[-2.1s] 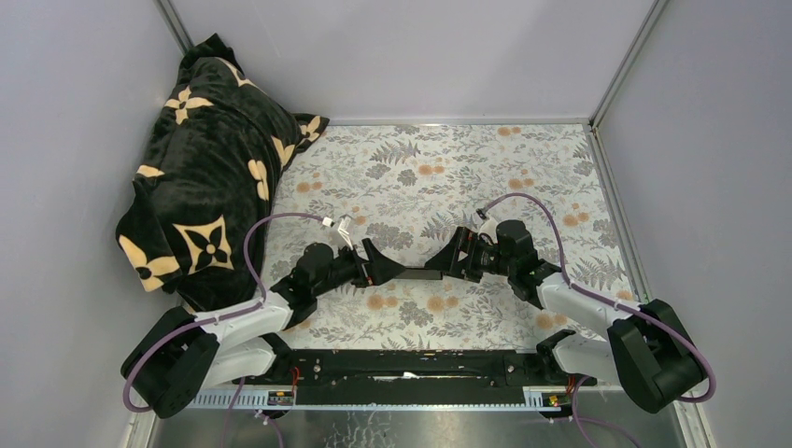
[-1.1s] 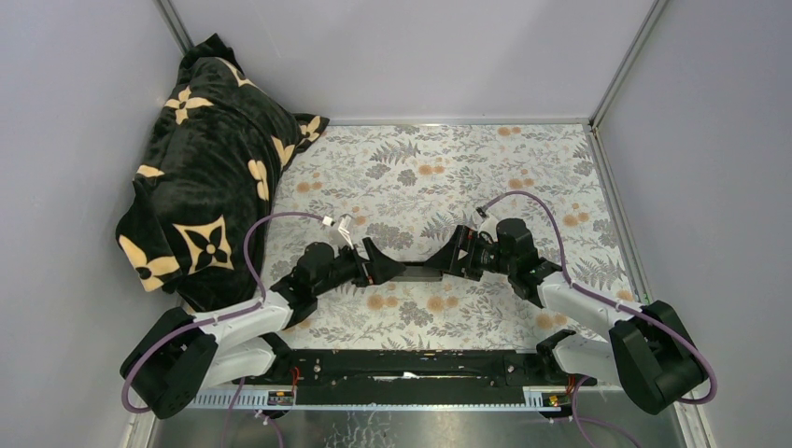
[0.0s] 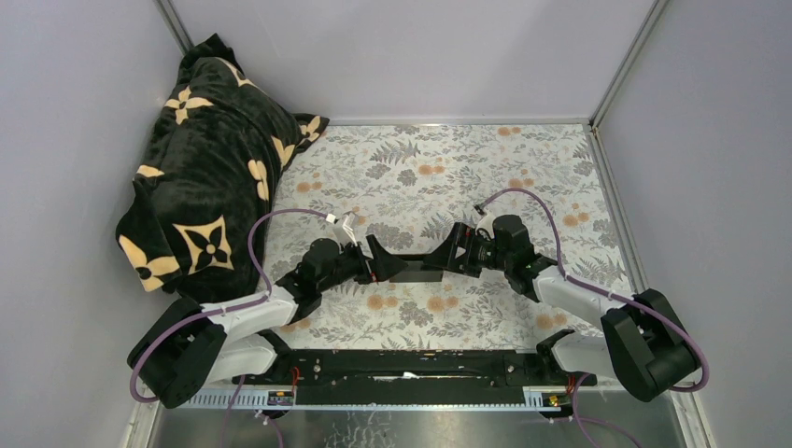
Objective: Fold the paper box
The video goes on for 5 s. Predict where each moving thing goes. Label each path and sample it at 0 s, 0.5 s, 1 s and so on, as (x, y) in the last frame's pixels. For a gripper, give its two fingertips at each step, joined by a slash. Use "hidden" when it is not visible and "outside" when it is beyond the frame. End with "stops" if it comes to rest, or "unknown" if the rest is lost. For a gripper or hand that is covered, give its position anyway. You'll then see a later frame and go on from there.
robot's left gripper: (389, 266)/(408, 264) (389, 265)/(408, 264) (389, 264)/(408, 263) (388, 264)/(407, 263) (379, 263)/(400, 264) (375, 245)/(400, 245) (369, 244)/(394, 241) (375, 242)/(400, 237) (369, 235)/(396, 233) (370, 231)/(380, 231) (373, 242)/(381, 243)
robot's right gripper: (425, 260)/(443, 266) (425, 258)/(443, 263) (425, 259)/(444, 265) (428, 264)/(448, 268) (440, 256)/(465, 259) (453, 256)/(481, 257) (469, 252)/(499, 254) (484, 241)/(517, 245) (477, 237)/(507, 236) (468, 231)/(481, 228) (448, 245)/(458, 241)

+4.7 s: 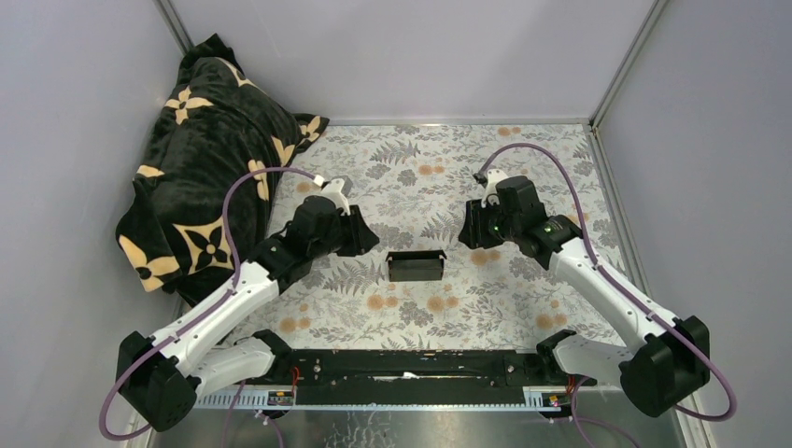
robot's left gripper: (372, 238)/(378, 238) (372, 244)/(381, 245) (380, 254)/(390, 257) stops
robot's right gripper: (459, 237)/(470, 234) (446, 250)/(455, 245) (446, 249)/(454, 245) (443, 253)/(449, 250) stops

